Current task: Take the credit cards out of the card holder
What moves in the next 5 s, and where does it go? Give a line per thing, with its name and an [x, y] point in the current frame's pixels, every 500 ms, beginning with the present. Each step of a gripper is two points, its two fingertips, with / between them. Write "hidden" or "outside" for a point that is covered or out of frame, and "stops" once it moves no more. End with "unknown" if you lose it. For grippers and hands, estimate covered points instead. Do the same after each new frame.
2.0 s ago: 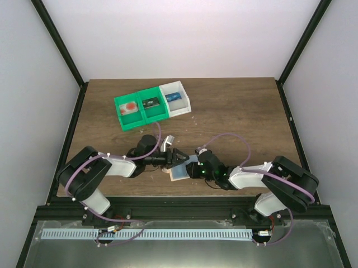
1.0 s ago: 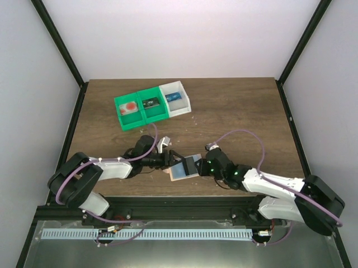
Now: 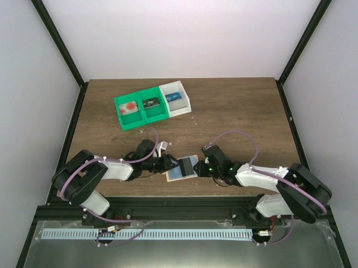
black credit card: [186, 167] [186, 167] [186, 167] [186, 167] [186, 167] [186, 167] [182, 168] [175, 166] [170, 160] stops
robot's left gripper: [178, 164]/[182, 162] [177, 165]/[181, 163] [178, 166]/[182, 164] [181, 165]/[184, 164] [182, 166]/[183, 165] [184, 165]/[184, 165] [181, 166]/[181, 166] [174, 166]/[174, 166] [167, 156]/[167, 156] [168, 154]/[168, 154] [168, 158]/[168, 158]
robot's right gripper: [194, 167]/[197, 167] [193, 167]/[194, 167] [193, 167]/[194, 167] [192, 167]/[194, 167] [192, 167]/[194, 167] [193, 167]/[194, 167] [192, 167]/[193, 167] [192, 167]/[193, 167] [181, 159]/[184, 155] [179, 169]/[183, 158] [177, 174]/[180, 163]

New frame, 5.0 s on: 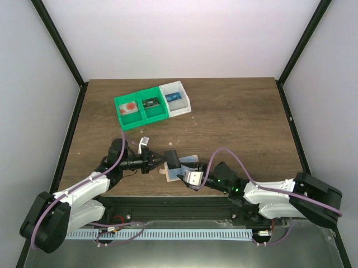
black credit card: [172, 159] [171, 161] [172, 150] [171, 158] [169, 167] [169, 167] [171, 164] [171, 165] [172, 144] [169, 142] [171, 155]
robot's left gripper: [168, 158]/[168, 158] [168, 161]/[168, 161] [161, 148]/[165, 144] [161, 143]/[165, 148] [172, 146]/[171, 153] [174, 156]/[174, 156] [174, 151]/[173, 156] [173, 151]/[173, 151] [165, 131]/[165, 131] [161, 131]/[161, 131] [164, 149]/[165, 153]
robot's right gripper: [177, 174]/[180, 163] [175, 167]/[175, 167] [180, 154]/[180, 154] [179, 158]/[179, 158] [174, 165]/[174, 165] [175, 161]/[175, 161] [177, 158]/[177, 158] [177, 157]/[178, 156] [180, 160]/[185, 155] [176, 145]/[176, 145] [180, 160]/[180, 160]

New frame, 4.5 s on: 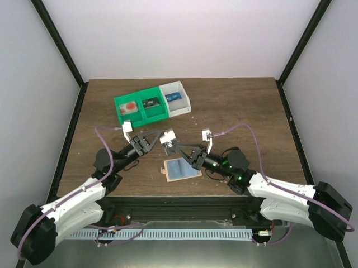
black credit card: [169, 142] [171, 156] [173, 170] [160, 145] [150, 120] [144, 97] [147, 96] [150, 97] stops
robot's left gripper: [161, 131]/[161, 131] [164, 150]/[165, 154] [167, 164]/[167, 166] [162, 151]/[162, 151] [137, 114]/[137, 114] [137, 89]/[137, 89] [145, 92]/[145, 92] [147, 91]/[147, 91] stops
robot's right gripper: [176, 145]/[176, 145] [180, 160]/[180, 160] [180, 169]/[180, 169] [183, 169]/[188, 155] [187, 168]/[195, 154] [188, 166]/[195, 154] [188, 166]/[194, 155] [188, 165]/[195, 154] [186, 167]/[194, 157] stops

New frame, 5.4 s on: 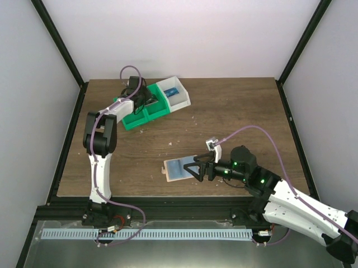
robot's left gripper: [146, 91]/[147, 91] [143, 90]/[147, 87] [138, 87]/[149, 79] [147, 114]/[158, 109] [161, 144]/[165, 143] [176, 163]/[179, 162] [171, 167]/[174, 166] [168, 167]/[169, 166] [164, 164]/[166, 163] [168, 164]/[171, 162] [168, 167]/[173, 165]
robot's right gripper: [184, 165]/[193, 157] [185, 165]/[195, 157] [187, 163]/[199, 158] [194, 152]/[210, 150] [193, 158]/[201, 157] [184, 167]/[189, 166] [180, 170]/[184, 170] [179, 172]/[183, 171] [179, 171]/[182, 171] stops

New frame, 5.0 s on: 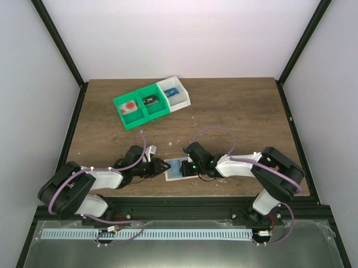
robot's left gripper: [168, 167]/[173, 165] [169, 167]/[174, 165] [173, 166]/[176, 164] [174, 165]/[174, 165] [174, 163]/[174, 163] [178, 167]/[181, 166] [182, 164]/[185, 163] [186, 167]/[190, 165] [180, 164]/[184, 163] [178, 165]/[183, 163] [178, 166]/[182, 165]
robot's right gripper: [181, 170]/[181, 170] [180, 170]/[180, 170] [180, 170]/[180, 170] [179, 173]/[180, 173] [181, 170]/[183, 169] [185, 172]/[187, 172] [188, 170]/[191, 170] [190, 167]/[194, 166] [191, 170]/[196, 170] [187, 169]/[192, 169] [187, 169]/[191, 169]

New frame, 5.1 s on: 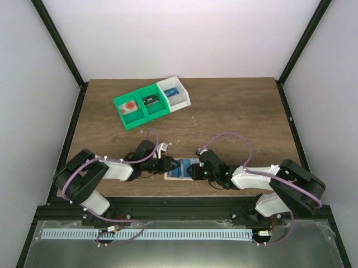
blue credit card: [186, 168] [187, 169] [187, 169] [186, 169] [185, 169] [180, 169] [175, 165] [171, 158] [174, 160] [175, 163] [175, 162]
robot's left gripper: [177, 166]/[182, 164] [178, 163]/[182, 162] [181, 165]/[184, 164] [183, 165]/[184, 165] [183, 165]/[183, 165] [178, 165]/[178, 165] [173, 164]/[173, 164] [168, 154]/[168, 154] [171, 157]/[171, 157] [171, 162]/[171, 162] [171, 161]/[171, 161]
robot's right gripper: [187, 169]/[192, 169] [189, 168]/[193, 167] [188, 167]/[191, 167] [188, 168]/[191, 167] [188, 168]/[191, 168] [189, 168]/[191, 168] [191, 168]/[194, 168] [183, 171]/[187, 165] [181, 172]/[184, 163] [176, 173]/[178, 165] [177, 169]/[177, 169]

